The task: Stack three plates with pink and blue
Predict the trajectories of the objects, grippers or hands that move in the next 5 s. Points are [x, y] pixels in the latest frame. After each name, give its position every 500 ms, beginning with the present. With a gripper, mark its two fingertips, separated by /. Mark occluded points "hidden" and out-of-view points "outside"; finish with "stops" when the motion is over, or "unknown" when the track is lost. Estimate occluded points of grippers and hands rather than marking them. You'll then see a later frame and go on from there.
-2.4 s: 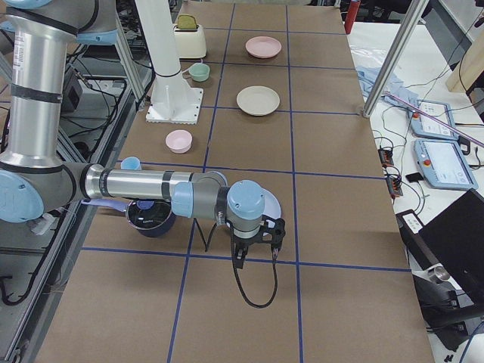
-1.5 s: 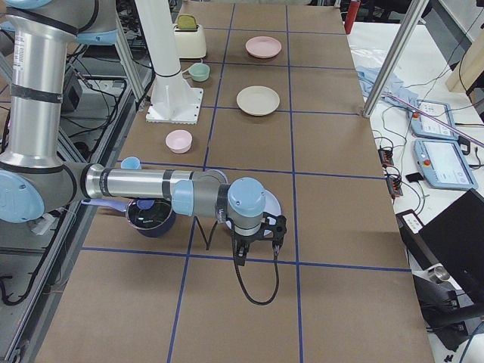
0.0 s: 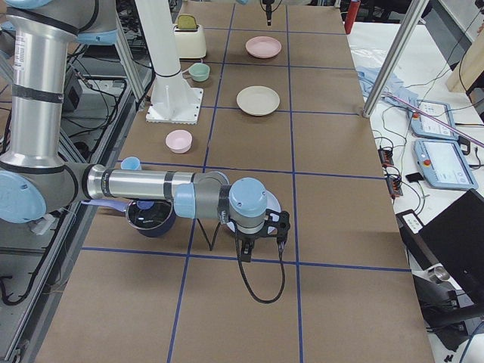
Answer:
pink plate: [263, 47] [263, 47] [263, 47] [263, 47] [263, 47] [264, 47] [264, 48] [268, 59] [271, 70] [264, 80] [257, 90]
robot's left gripper: [270, 22]/[270, 27] [264, 34]/[264, 39] [263, 39]/[262, 42] [262, 40]/[262, 42] [263, 40]/[263, 41] [263, 40]/[263, 40] [265, 37]/[265, 37] [272, 39]/[272, 40] [265, 63]/[265, 63] [253, 80]/[253, 80] [247, 86]/[247, 86]
robot's right gripper: [253, 227]/[248, 254] [254, 225]/[249, 252] [254, 225]/[250, 252] [254, 225]/[250, 252] [254, 223]/[250, 251] [254, 223]/[251, 250] [258, 220]/[255, 247] [262, 217]/[259, 244] [264, 216]/[264, 242] [266, 211]/[266, 236] [265, 209]/[265, 234]

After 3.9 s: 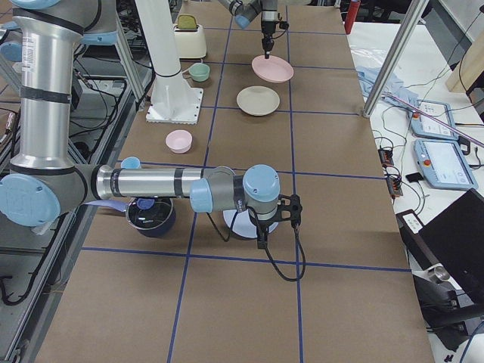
pink plate: [272, 69] [265, 79] [258, 89] [254, 96] [256, 98] stops
light blue plate: [253, 213] [253, 213] [253, 213] [253, 213] [253, 213] [253, 213] [253, 213] [253, 213] [257, 200] [263, 181] [268, 160]
robot's left gripper: [267, 60]/[267, 60] [254, 79]/[254, 79] [247, 86]/[248, 86] [248, 86]/[248, 86] [252, 81]/[256, 82] [254, 76]/[260, 78] [255, 75]/[261, 77] [257, 73]/[263, 75] [259, 63]/[264, 66] [266, 48]/[269, 52] [274, 30]/[274, 36]
robot's right gripper: [263, 216]/[263, 242] [266, 212]/[266, 237] [265, 209]/[266, 234] [263, 209]/[263, 233] [260, 211]/[262, 234] [255, 225]/[259, 248] [252, 228]/[256, 249] [250, 231]/[253, 246] [253, 235]/[253, 237] [258, 217]/[258, 219] [276, 180]/[276, 181]

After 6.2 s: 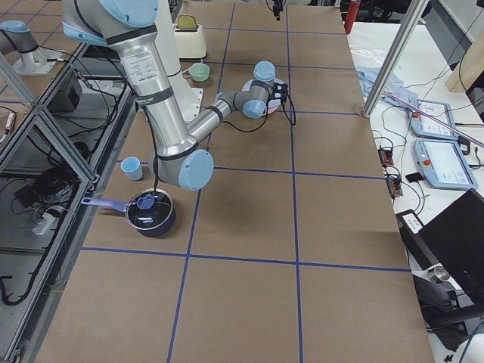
robot's left gripper: [282, 13]/[279, 21] [282, 12]/[279, 20] [282, 11]/[279, 20] [283, 9]/[280, 17] outside/[279, 6] outside outside outside outside stops
robot's right gripper: [263, 109]/[263, 110] [257, 108]/[257, 108] [259, 104]/[259, 111] [282, 107]/[280, 123] [285, 157]/[289, 174] [271, 194]/[277, 216] [264, 208]/[267, 232] [264, 220]/[262, 246] [257, 229]/[255, 257] [257, 234]/[253, 262] [256, 235]/[253, 263]

